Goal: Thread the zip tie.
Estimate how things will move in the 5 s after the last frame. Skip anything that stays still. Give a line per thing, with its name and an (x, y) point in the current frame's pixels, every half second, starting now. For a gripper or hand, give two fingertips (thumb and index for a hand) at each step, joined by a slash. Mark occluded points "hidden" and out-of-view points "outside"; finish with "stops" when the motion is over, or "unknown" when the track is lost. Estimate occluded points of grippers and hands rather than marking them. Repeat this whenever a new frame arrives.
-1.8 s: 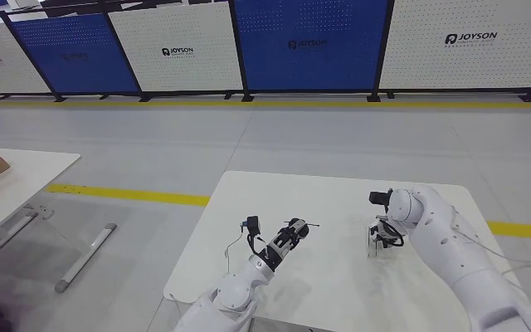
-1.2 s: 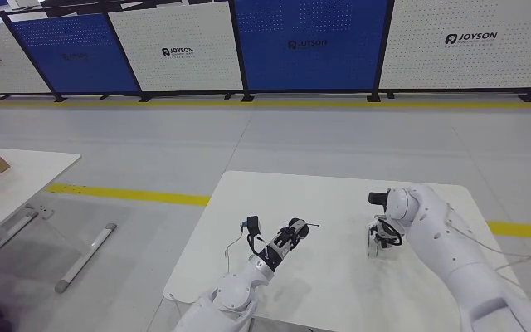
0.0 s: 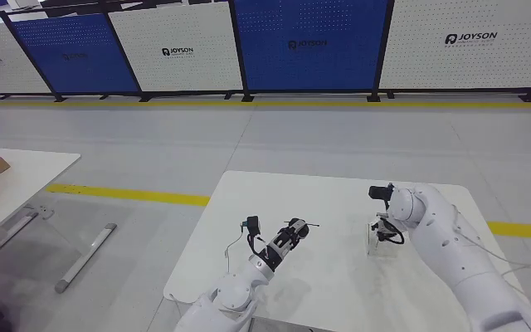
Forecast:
black zip tie: (301, 223) (301, 223) (301, 223) (301, 223) (301, 223) (308, 234) stops
black zip tie: (379, 235) (386, 234) (388, 235) (390, 222) (391, 218) (391, 218) (383, 218) (369, 219) stops
robot's left gripper: (304, 218)/(304, 218) (304, 218)/(304, 218) (304, 218)/(304, 218) (304, 218)/(304, 218) (304, 218)/(304, 218) (314, 232)/(314, 231) stops
robot's right gripper: (375, 234)/(376, 234) (382, 232)/(382, 232) (385, 233)/(386, 233) (388, 214)/(389, 214) (388, 213)/(388, 213) (388, 213)/(388, 213) (387, 212)/(387, 212) (360, 216)/(361, 216) (362, 214)/(362, 215) stops

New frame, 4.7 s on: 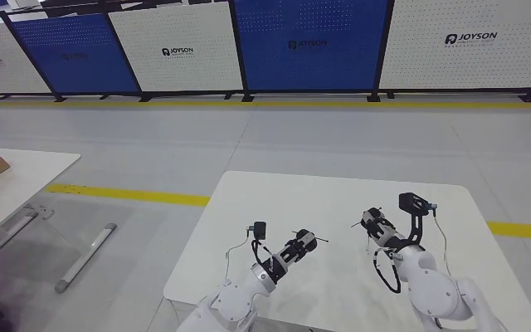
black zip tie: (310, 237) (313, 232) (316, 228) (318, 224) (316, 222) (315, 220) stops
black zip tie: (366, 218) (366, 216) (366, 214) (366, 213) (362, 214) (358, 215) (354, 216) (352, 215) (350, 215) stops
robot's left gripper: (313, 232)/(314, 231) (313, 232)/(314, 231) (313, 232)/(314, 231) (321, 219)/(321, 219) (318, 216)/(319, 216) stops
robot's right gripper: (363, 212)/(363, 212) (363, 212)/(363, 212) (364, 207)/(365, 207) (364, 206)/(364, 206) (357, 208)/(358, 208) (356, 210)/(356, 210) (350, 210)/(351, 210) (347, 208)/(348, 209) stops

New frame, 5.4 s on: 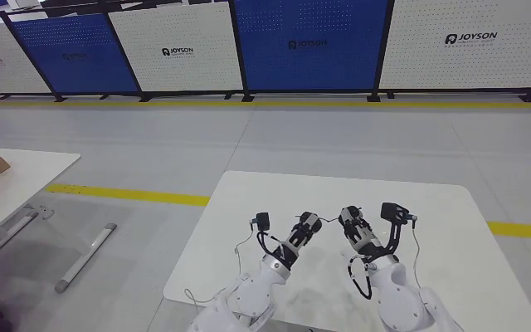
human hand on the right: outside outside outside (34, 70)/(39, 72) (68, 77)/(73, 80) (55, 104)/(61, 108) outside outside outside outside outside

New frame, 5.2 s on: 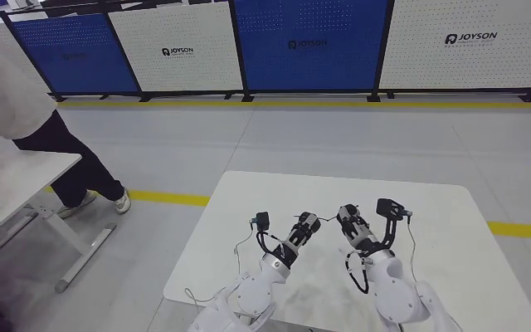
human hand on the right: outside outside outside (129, 97)/(136, 100) outside outside (218, 111)/(222, 114) (154, 167)/(160, 170) outside outside outside
human hand on the left: outside outside outside outside outside (112, 131)/(108, 136) (132, 113)/(130, 117) outside outside outside outside
robot's right gripper: (339, 207)/(340, 207) (340, 207)/(340, 207) (334, 205)/(343, 209) (329, 211)/(354, 220) (346, 211)/(376, 223) (346, 211)/(375, 223) (346, 211)/(375, 223) (343, 215)/(374, 224) (337, 219)/(372, 221) (336, 224)/(373, 225) (333, 227)/(368, 224)

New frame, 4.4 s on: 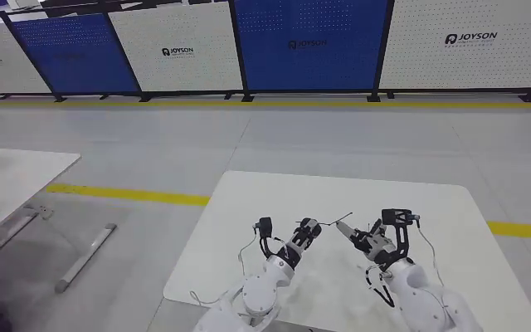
black zip tie: (313, 222) (315, 225) (317, 227) (318, 227) (320, 229) stops
black zip tie: (337, 221) (339, 222) (342, 223) (344, 225) (345, 227) (346, 223) (347, 227) stops
robot's left gripper: (315, 218)/(315, 218) (318, 221)/(318, 221) (320, 222)/(320, 222) (321, 222)/(322, 221) (325, 225)/(325, 224) (325, 225)/(325, 225) (323, 224)/(323, 224) (323, 223)/(323, 223) (324, 224)/(324, 224) (323, 228)/(325, 222) (328, 230)/(330, 227)
robot's right gripper: (336, 224)/(372, 224) (332, 227)/(367, 224) (334, 223)/(369, 221) (335, 222)/(344, 221) (339, 223)/(339, 222) (337, 224)/(338, 224) (329, 228)/(359, 222) (344, 222)/(345, 222) stops

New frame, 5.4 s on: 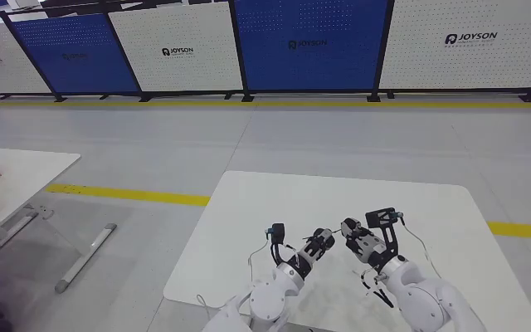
robot's right gripper: (340, 223)/(340, 223) (340, 224)/(340, 224) (338, 226)/(338, 226) (329, 230)/(357, 222) (338, 226)/(354, 222) (343, 224)/(344, 224) stops

